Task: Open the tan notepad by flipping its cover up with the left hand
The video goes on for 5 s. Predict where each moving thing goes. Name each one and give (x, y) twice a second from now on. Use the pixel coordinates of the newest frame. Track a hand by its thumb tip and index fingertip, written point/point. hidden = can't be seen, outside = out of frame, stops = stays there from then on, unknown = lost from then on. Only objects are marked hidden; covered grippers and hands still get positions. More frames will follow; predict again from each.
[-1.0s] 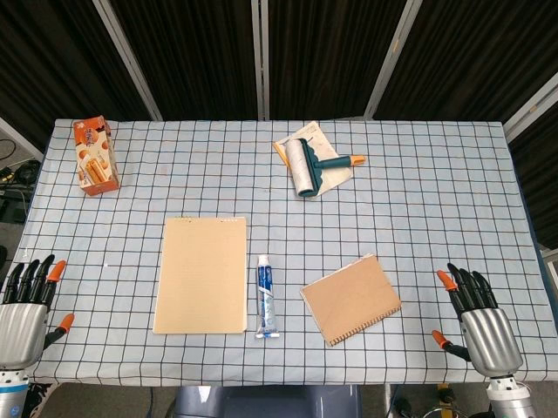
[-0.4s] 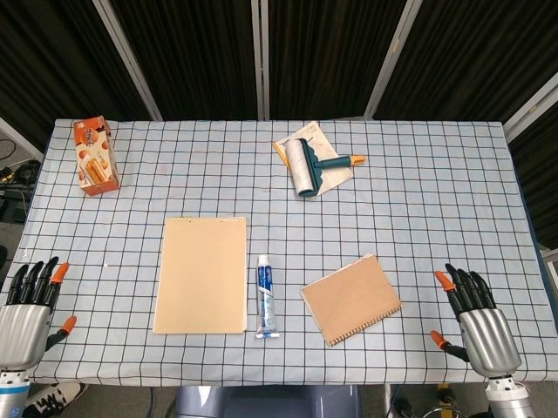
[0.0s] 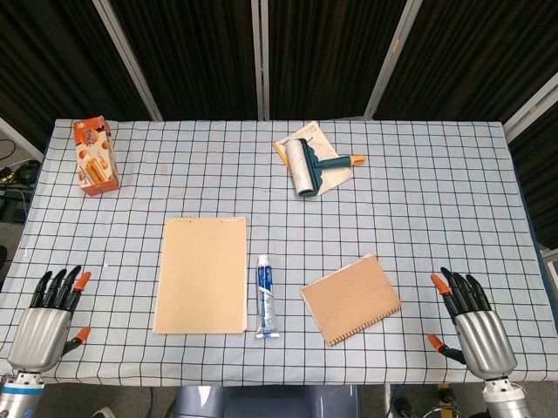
tan notepad: (202, 274) (202, 274) (202, 274) (202, 274) (202, 274) (202, 274) (204, 272) (210, 266) (214, 261) (219, 255) (219, 255)
left robot hand: (88, 328)/(89, 273) (124, 334)/(141, 282) (142, 332)/(160, 283) (148, 333)/(168, 285) (149, 335)/(170, 287) (152, 334)/(173, 287) (158, 330)/(181, 286) (162, 324)/(185, 284) (167, 319)/(192, 282) (173, 313)/(195, 278) (174, 307)/(194, 270)
right robot hand: (431, 337)/(433, 276) (432, 335)/(438, 274) (434, 334)/(440, 273) (437, 333)/(446, 271) (438, 332)/(448, 270) (438, 332)/(448, 270) (438, 331)/(449, 269) (438, 331)/(449, 269) stops

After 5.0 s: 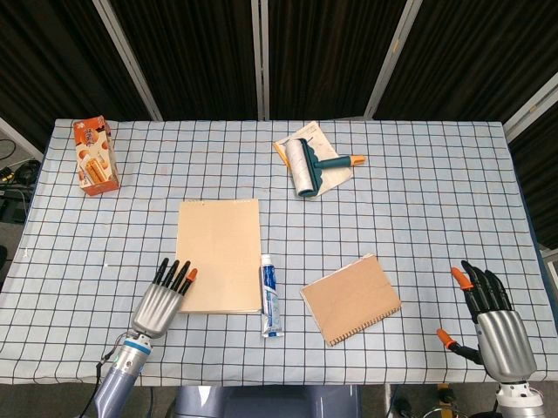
tan notepad: (219, 255) (218, 256) (214, 260) (200, 276) (186, 297) (177, 305) (176, 297) (177, 288) (176, 275) (174, 256) (172, 247)
left robot hand: (174, 307)/(194, 270) (179, 297)/(191, 276) (174, 293)/(182, 280) (153, 307)/(161, 295) (135, 332)/(143, 321) (125, 332)/(135, 321) (134, 297)/(142, 285) (141, 261)/(150, 246) (135, 215)/(139, 203) (128, 182)/(131, 171) (119, 173)/(121, 160)

